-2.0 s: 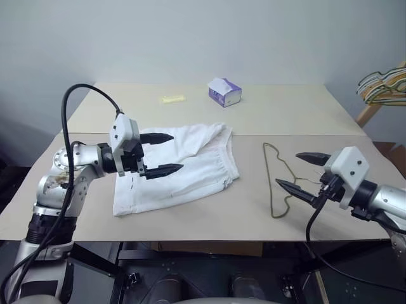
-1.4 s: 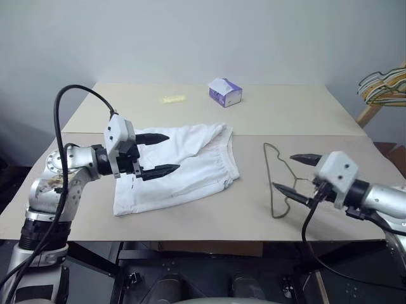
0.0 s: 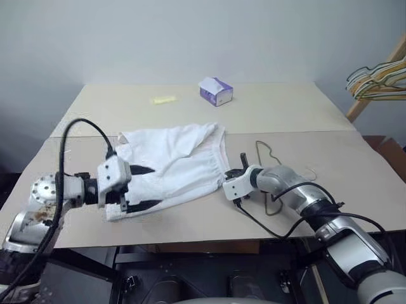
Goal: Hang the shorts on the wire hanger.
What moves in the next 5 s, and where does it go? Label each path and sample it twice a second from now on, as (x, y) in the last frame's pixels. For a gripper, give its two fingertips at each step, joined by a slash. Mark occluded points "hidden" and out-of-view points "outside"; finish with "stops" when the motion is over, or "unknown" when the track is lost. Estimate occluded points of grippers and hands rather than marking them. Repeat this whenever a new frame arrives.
white shorts: (169, 169) (173, 168) (174, 165) (184, 159) (193, 153) (195, 129) (186, 145) (181, 169) (180, 187) (188, 189) (185, 190)
olive green wire hanger: (278, 177) (280, 178) (278, 179) (274, 177) (270, 176) (265, 173) (255, 170) (258, 171) (259, 172) (269, 175) (272, 173)
left gripper: (155, 170)/(162, 201) (130, 193)/(128, 222) (123, 187)/(123, 191) (145, 161)/(145, 164) (166, 134)/(166, 137) (153, 120)/(153, 123) (149, 159)/(148, 163) (133, 211)/(131, 217) (143, 233)/(134, 251) (150, 161)/(145, 196) (170, 150)/(171, 181)
right gripper: (225, 173)/(226, 177) (227, 175)/(228, 178) (229, 174)/(230, 177) (238, 141)/(238, 144) (246, 108)/(246, 111) (246, 100)/(246, 104) (241, 147)/(242, 151) (242, 182)/(244, 187) (240, 199)/(242, 215) (276, 177)/(266, 205) (282, 181)/(272, 199)

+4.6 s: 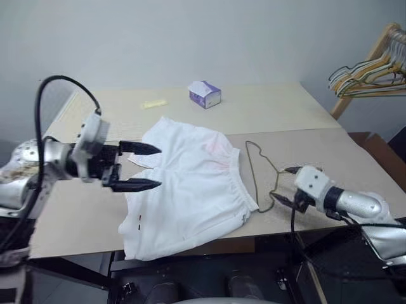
white shorts: (187, 189) (184, 190) (181, 191) (177, 192) (172, 194) (170, 194) (170, 194) (172, 194) (182, 190) (186, 189) (187, 188)
olive green wire hanger: (268, 175) (273, 173) (273, 168) (250, 153) (228, 138) (213, 128) (210, 130) (206, 142) (212, 148) (216, 149) (240, 154)
left gripper: (162, 151)/(162, 184) (172, 150)/(173, 181) (180, 149)/(182, 178) (181, 149)/(185, 175) (182, 150)/(187, 172) (181, 155)/(185, 168) (178, 158)/(179, 161) (172, 160)/(172, 162) (176, 163)/(176, 166) (175, 159)/(176, 167) (168, 144)/(172, 168)
right gripper: (284, 169)/(270, 193) (281, 184)/(272, 200) (278, 190)/(273, 200) (268, 163)/(265, 170) (258, 135)/(257, 140) (250, 120)/(250, 122) (249, 124)/(248, 132) (249, 134)/(247, 163) (244, 148)/(243, 170) (245, 164)/(244, 167) (264, 180)/(263, 182)

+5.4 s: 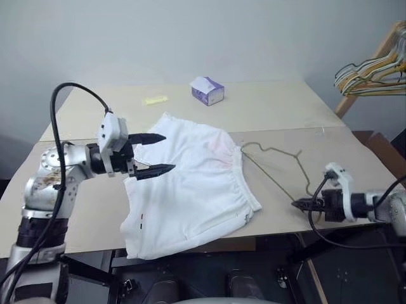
white shorts: (189, 187) (192, 186) (192, 186) (192, 186) (195, 186) (195, 186) (195, 186) (198, 183) (201, 180) (189, 182) (176, 198)
olive green wire hanger: (289, 167) (286, 177) (292, 173) (287, 173) (292, 172) (297, 179) (277, 175) (265, 157) (258, 142) (224, 133) (206, 145)
left gripper: (166, 138)/(176, 166) (169, 150)/(176, 181) (169, 148)/(176, 179) (171, 146)/(179, 178) (170, 147)/(178, 177) (169, 148)/(178, 179) (169, 146)/(177, 178) (166, 145)/(175, 176) (166, 133)/(176, 165) (175, 87)/(185, 122) (183, 135)/(177, 166)
right gripper: (291, 203)/(291, 205) (288, 210)/(288, 212) (292, 207)/(292, 209) (287, 206)/(287, 208) (292, 206)/(292, 208) (297, 212)/(297, 213) (281, 209)/(281, 211) (271, 187)/(271, 189) (269, 172)/(269, 174) (255, 161)/(255, 164) (244, 172)/(243, 174)

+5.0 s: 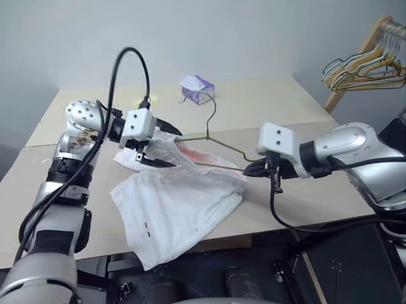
white shorts: (176, 198) (174, 201) (173, 201) (172, 201) (173, 201) (189, 203) (194, 204) stops
olive green wire hanger: (206, 145) (201, 146) (198, 131) (199, 123) (198, 122) (189, 144) (186, 153) (188, 151) (187, 158) (188, 164) (188, 170)
left gripper: (183, 135)/(177, 166) (175, 159)/(176, 161) (171, 157)/(171, 159) (172, 156)/(172, 158) (171, 156)/(171, 158) (161, 169)/(161, 171) (160, 173)/(160, 175) (163, 175)/(163, 177) (162, 178)/(162, 180) stops
right gripper: (244, 172)/(243, 174) (244, 168)/(243, 170) (278, 144)/(267, 165) (268, 177)/(252, 191) (233, 187)/(231, 191) (246, 178)/(247, 181) (253, 177)/(254, 180) (255, 180)/(256, 182) (256, 180)/(257, 182) (254, 180)/(255, 182) (251, 178)/(252, 180)

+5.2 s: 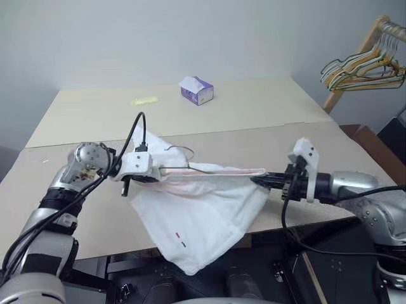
white shorts: (195, 201) (205, 194) (216, 192) (218, 192) (218, 192) (224, 195) (258, 190) (322, 172) (361, 167) (367, 178) (367, 182)
olive green wire hanger: (188, 173) (194, 155) (203, 146) (208, 145) (214, 144) (234, 144) (298, 146) (358, 144) hidden hidden hidden
left gripper: (159, 180)/(159, 182) (167, 171)/(167, 173) (174, 161)/(174, 164) (176, 159)/(176, 162) (176, 152)/(178, 163) (171, 119)/(178, 145) (177, 82)/(190, 106) (200, 69)/(217, 91) (203, 62)/(223, 85) (201, 66)/(220, 90) (201, 69)/(219, 93)
right gripper: (250, 178)/(251, 180) (249, 171)/(240, 184) (263, 146)/(255, 165) (254, 153)/(250, 163) (247, 167)/(246, 170) (258, 179)/(257, 182) (298, 186)/(297, 190) (362, 166)/(363, 169) (400, 144)/(400, 147) (402, 153)/(402, 156) outside

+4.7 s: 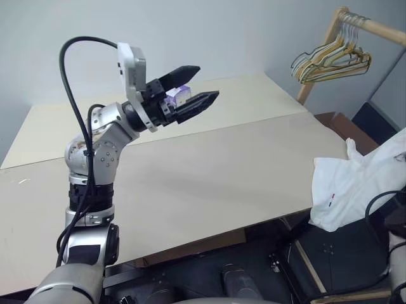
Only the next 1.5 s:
left gripper: (200, 68)/(219, 92) (201, 70)/(219, 94) (188, 89)/(206, 112) (171, 111)/(189, 133)
right gripper: (400, 155)/(401, 158) outside (370, 77)/(331, 87) (315, 94)/(285, 110)

